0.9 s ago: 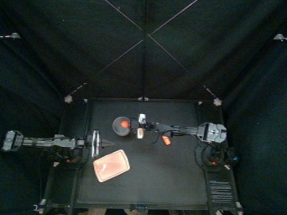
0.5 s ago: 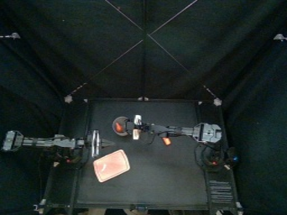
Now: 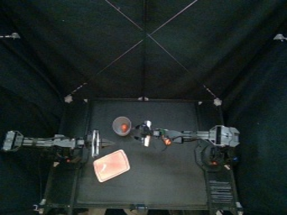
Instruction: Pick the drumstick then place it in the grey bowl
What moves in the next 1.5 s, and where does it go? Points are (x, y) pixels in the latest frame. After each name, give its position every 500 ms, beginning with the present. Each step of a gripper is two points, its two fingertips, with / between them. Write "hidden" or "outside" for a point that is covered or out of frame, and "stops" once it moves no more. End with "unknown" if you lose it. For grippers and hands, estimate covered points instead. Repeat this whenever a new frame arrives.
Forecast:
right gripper: (131, 129)/(130, 137) (148, 142)/(148, 149) (160, 140)/(160, 148) (164, 139)/(164, 148)

